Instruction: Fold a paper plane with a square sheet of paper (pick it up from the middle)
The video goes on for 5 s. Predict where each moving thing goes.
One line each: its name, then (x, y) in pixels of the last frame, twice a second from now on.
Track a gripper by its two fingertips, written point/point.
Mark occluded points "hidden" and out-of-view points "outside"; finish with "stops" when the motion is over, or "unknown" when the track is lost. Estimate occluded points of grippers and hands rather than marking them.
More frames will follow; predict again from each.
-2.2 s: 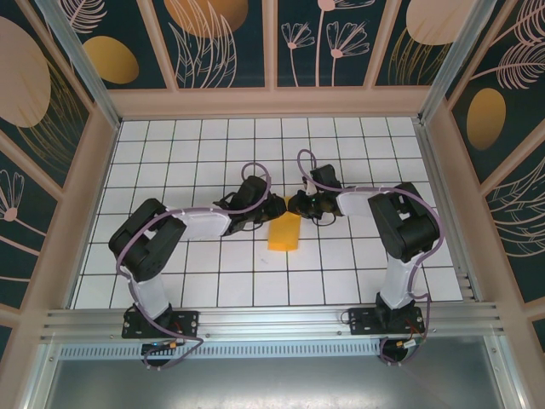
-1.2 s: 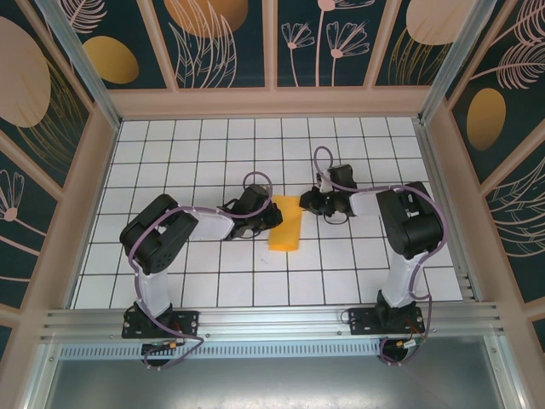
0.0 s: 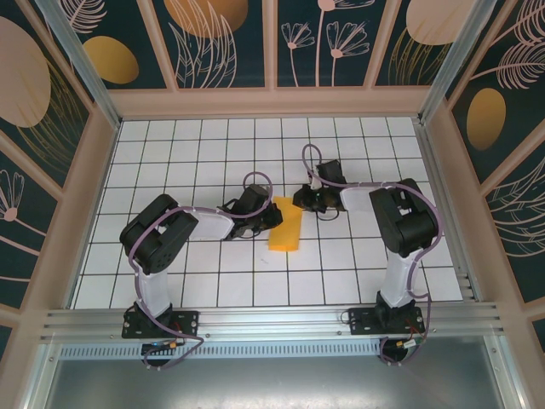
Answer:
folded orange paper: (285, 223) (286, 223) (287, 222) (285, 223) (278, 225) (272, 224) stops
robot's left gripper: (279, 219)/(280, 219) (279, 219)/(280, 219) (280, 218)/(281, 218) (279, 219)/(281, 218) (272, 221)/(275, 220) (269, 200)/(272, 199) (279, 197)/(281, 197) (278, 204)/(280, 203) stops
robot's right gripper: (294, 202)/(296, 203) (299, 199)/(300, 199) (304, 192)/(305, 192) (298, 201)/(300, 202) (284, 212)/(286, 212) (281, 206)/(283, 206) (284, 219)/(285, 220) (282, 219)/(283, 219) stops

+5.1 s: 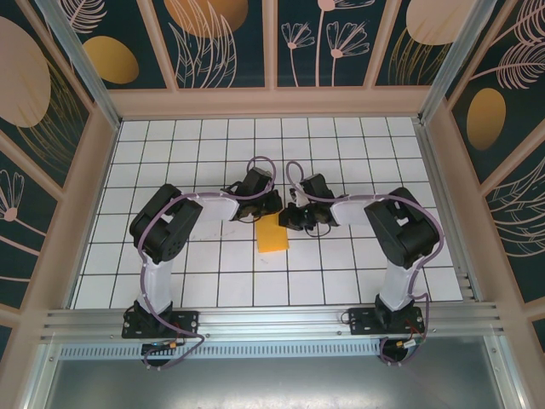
folded orange paper: (270, 224) (270, 224) (270, 224) (270, 224) (271, 224) (271, 224) (271, 223) (265, 223) (260, 222) stops
robot's left gripper: (278, 205)/(279, 205) (278, 205)/(279, 205) (278, 205)/(279, 205) (278, 205)/(279, 204) (278, 204)/(279, 204) (277, 204)/(281, 203) (243, 185)/(259, 178) (219, 222)/(240, 208) (217, 229)/(239, 215) (229, 230)/(249, 218) (240, 238)/(258, 226)
robot's right gripper: (278, 223)/(280, 224) (282, 233)/(284, 234) (284, 243)/(286, 244) (287, 248)/(289, 248) (283, 233)/(284, 234) (292, 244)/(295, 245) (286, 210)/(293, 211) (273, 227)/(278, 228) (262, 212)/(269, 213) (266, 200)/(273, 201) (268, 199)/(275, 200)

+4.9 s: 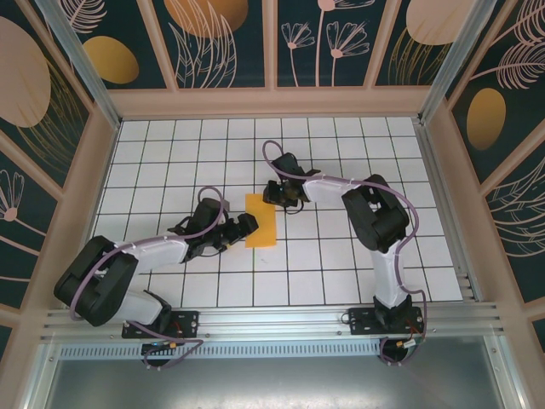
robot's left gripper: (238, 238)/(256, 226) (243, 234)/(263, 223) (245, 235)/(267, 226) (247, 235)/(269, 227) (245, 237)/(269, 233) (245, 237)/(270, 235) (252, 230)/(275, 228) (229, 231)/(253, 224) (208, 240)/(230, 227) stops
robot's right gripper: (268, 199)/(274, 200) (268, 199)/(275, 200) (268, 199)/(275, 201) (268, 199)/(275, 200) (268, 199)/(274, 201) (268, 199)/(275, 201) (268, 199)/(274, 201) (268, 199)/(278, 200) (251, 228)/(269, 219) (250, 242)/(271, 226) (259, 235)/(272, 226)

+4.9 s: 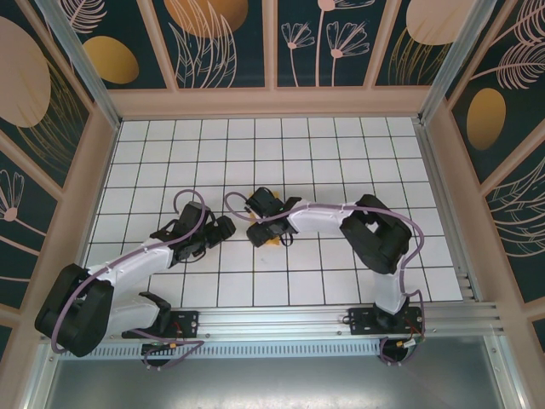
robot's left gripper: (208, 242)/(230, 228) (215, 238)/(236, 226) (227, 230)/(246, 218) (229, 229)/(248, 217) (236, 224)/(251, 214) (246, 223)/(258, 213) (251, 221)/(261, 212) (253, 224)/(260, 217) (253, 224)/(260, 218) (254, 224)/(260, 218) (262, 228)/(269, 223)
robot's right gripper: (257, 237)/(272, 226) (259, 233)/(272, 226) (258, 231)/(272, 226) (257, 232)/(272, 226) (261, 228)/(273, 225) (261, 227)/(273, 225) (261, 227)/(272, 225) (260, 229)/(273, 224) (268, 216)/(278, 214) (271, 210)/(279, 209) (270, 208)/(278, 208)

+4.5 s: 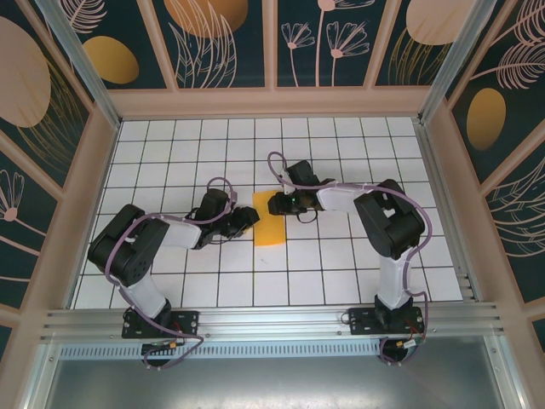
robot's left gripper: (254, 224)/(260, 218) (262, 228)/(269, 223) (263, 223)/(269, 219) (256, 229)/(262, 225) (254, 235)/(259, 232) (262, 219)/(268, 215) (265, 218)/(271, 214) (265, 218)/(270, 214) (265, 218)/(269, 215) (265, 218)/(269, 215) (268, 215)/(273, 211)
robot's right gripper: (271, 210)/(279, 209) (270, 207)/(278, 208) (270, 207)/(278, 208) (270, 207)/(277, 208) (271, 210)/(276, 211) (271, 212)/(276, 213) (274, 210)/(279, 212) (279, 216)/(286, 218) (274, 222)/(279, 224) (273, 222)/(276, 223) (278, 221)/(279, 221)

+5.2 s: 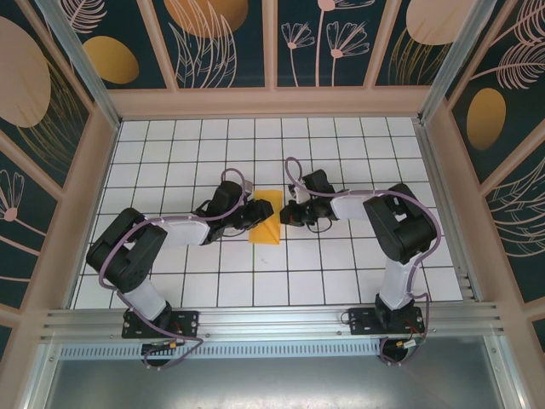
robot's right gripper: (279, 221)/(280, 221) (280, 219)/(281, 220) (279, 218)/(280, 218) (279, 218)/(280, 218) (278, 216)/(278, 217) (278, 215)/(278, 215) (277, 213)/(278, 214) (277, 213)/(278, 213) (282, 203)/(287, 204) (278, 227)/(279, 227) (276, 229)/(277, 229)

